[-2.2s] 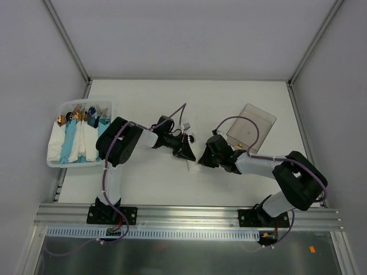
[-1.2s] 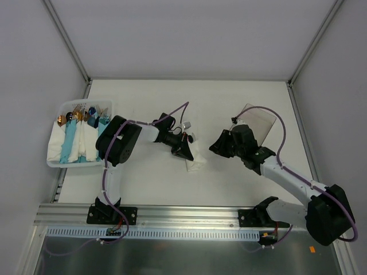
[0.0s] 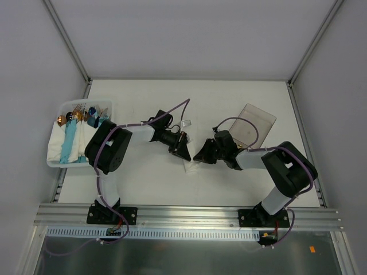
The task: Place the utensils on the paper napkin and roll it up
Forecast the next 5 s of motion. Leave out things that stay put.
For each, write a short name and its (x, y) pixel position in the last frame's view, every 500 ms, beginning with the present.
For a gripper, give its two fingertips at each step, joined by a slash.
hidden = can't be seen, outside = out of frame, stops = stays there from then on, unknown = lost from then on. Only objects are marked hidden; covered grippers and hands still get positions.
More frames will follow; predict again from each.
robot's left gripper: (191, 159)/(191, 159) (192, 168)/(192, 168) (189, 169)/(190, 169) (185, 151)/(185, 151) (187, 149)/(188, 149) (177, 144)/(182, 143) (180, 158)/(186, 156) (186, 161)/(189, 160) stops
robot's right gripper: (194, 158)/(194, 158) (193, 158)/(194, 158) (193, 158)/(193, 159) (193, 159)/(193, 159) (193, 159)/(193, 159) (193, 159)/(193, 159) (193, 159)/(193, 159) (194, 160)/(194, 160) (200, 163)/(201, 164) (203, 166)/(204, 166) (201, 157)/(203, 157)

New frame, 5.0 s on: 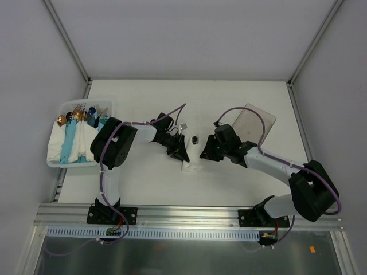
white paper napkin: (193, 154) (192, 153) (191, 152) (192, 151) (192, 151) (191, 151) (188, 149) (181, 138) (173, 119) (169, 116) (167, 117)
silver spoon: (192, 152) (191, 152) (191, 151) (192, 150) (192, 150) (191, 150) (188, 148) (181, 136) (173, 118) (169, 115) (167, 117)
silver knife: (193, 152) (193, 151) hidden hidden hidden hidden (189, 147) (183, 135) (175, 116) (171, 113) (168, 115)
robot's left gripper: (187, 161)/(188, 161) (187, 160)/(188, 160) (187, 158)/(192, 156) (185, 155)/(191, 154) (187, 146)/(193, 145) (189, 154)/(192, 152) (189, 154)/(189, 154) (183, 139)/(184, 139) (173, 118)/(174, 119) (167, 121)/(168, 121) (169, 122)/(169, 123)
robot's right gripper: (200, 157)/(202, 157) (198, 164)/(199, 164) (194, 162)/(195, 162) (194, 162)/(194, 162) (194, 162)/(194, 163) (194, 162)/(194, 162) (196, 162)/(197, 162) (214, 147)/(218, 148) (196, 136)/(201, 135) (171, 131)/(180, 130) (170, 130)/(179, 129)

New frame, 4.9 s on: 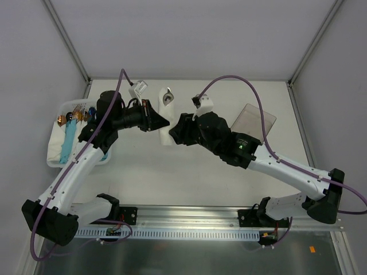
white paper napkin: (167, 116) (169, 117) (173, 117) (174, 116) (174, 117) (173, 124) (170, 126) (167, 127) stops
silver spoon: (167, 117) (169, 118) (173, 117) (174, 117) (174, 117) (172, 123) (169, 125) (166, 125) stops
silver knife: (168, 114) (171, 115) (174, 115) (175, 114) (175, 114) (174, 120) (171, 122) (168, 122) stops
robot's left gripper: (168, 122)/(169, 122) (171, 122)/(172, 123) (175, 122)/(176, 122) (177, 122)/(178, 122) (177, 121)/(177, 121) (167, 119)/(172, 123) (171, 129)/(173, 131) (172, 129)/(172, 129) (171, 130)/(171, 130) (171, 129)/(172, 129) (169, 126)/(170, 127)
robot's right gripper: (170, 131)/(180, 129) (169, 130)/(177, 128) (172, 130)/(181, 129) (173, 130)/(179, 129) (175, 129)/(175, 129) (176, 138)/(176, 137) (169, 137)/(170, 137) (168, 137)/(168, 137) (169, 140)/(172, 138) (171, 140)/(177, 137) (190, 129)/(193, 128)

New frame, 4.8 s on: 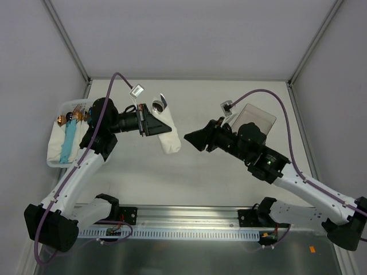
white paper napkin: (166, 126) (164, 125) (164, 125) (165, 125) (166, 124) (163, 125) (162, 115) (159, 109) (157, 107) stops
silver spoon: (165, 125) (163, 124) (163, 124) (164, 123) (165, 123) (162, 123) (161, 113) (159, 108) (157, 106) stops
silver knife: (167, 122) (166, 121) (166, 121) (166, 121) (166, 120) (163, 121) (162, 110) (160, 104) (158, 103) stops
robot's left gripper: (171, 127)/(171, 128) (169, 126)/(170, 127) (169, 127)/(170, 127) (172, 127)/(172, 127) (172, 125)/(172, 125) (168, 127)/(169, 130) (158, 123)/(159, 125) (160, 124)/(159, 126) (162, 126)/(161, 126) stops
robot's right gripper: (185, 135)/(192, 133) (180, 134)/(183, 132) (171, 139)/(178, 136) (165, 139)/(171, 136) (167, 137)/(167, 136) (164, 138)/(164, 137) (163, 127)/(163, 127) (158, 121)/(158, 121) (155, 120)/(155, 120) stops

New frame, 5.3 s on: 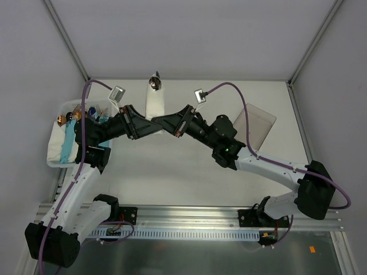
white paper napkin: (155, 105) (155, 104) (155, 106) (155, 107) (157, 109) (157, 113) (145, 115) (110, 110) (91, 124) (95, 136) (99, 135)
silver spoon: (155, 104) (155, 103) (155, 104) (155, 106) (157, 109) (157, 114) (145, 113) (110, 108) (91, 123) (95, 135) (99, 135)
silver knife: (157, 101) (157, 101) (157, 102) (157, 104) (160, 107) (161, 111) (149, 112) (113, 107) (93, 122) (97, 135) (101, 135)
robot's left gripper: (162, 125)/(162, 126) (162, 125)/(161, 127) (162, 127)/(162, 130) (163, 130)/(163, 132) (163, 133)/(163, 135) (163, 137)/(164, 138) (154, 135)/(155, 136) (118, 126)/(120, 125) (96, 139)/(98, 138) (99, 151)/(101, 150) (102, 150)/(104, 149)
robot's right gripper: (153, 118)/(153, 118) (154, 117)/(154, 117) (153, 119)/(153, 119) (154, 120)/(154, 120) (154, 122)/(156, 121) (157, 122)/(162, 122) (165, 116)/(174, 115) (171, 123)/(181, 122) (172, 128)/(182, 128) (173, 130)/(184, 129) (174, 130)/(185, 130)

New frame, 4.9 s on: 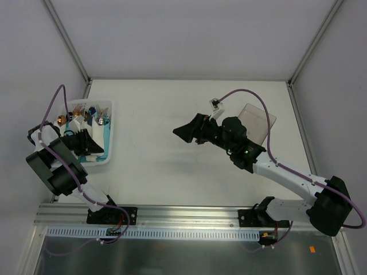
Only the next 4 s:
robot's left gripper: (101, 150)/(104, 149) (106, 150)/(108, 149) (106, 152)/(109, 150) (102, 152)/(108, 150) (98, 152)/(108, 149) (88, 149)/(103, 147) (84, 132)/(103, 134) (126, 116)/(143, 124) (146, 128)/(163, 135)
robot's right gripper: (174, 130)/(185, 130) (175, 129)/(185, 129) (175, 129)/(186, 129) (175, 130)/(186, 130) (175, 131)/(186, 131) (176, 131)/(187, 131) (182, 136)/(194, 135) (199, 145)/(216, 142) (210, 149)/(230, 147)

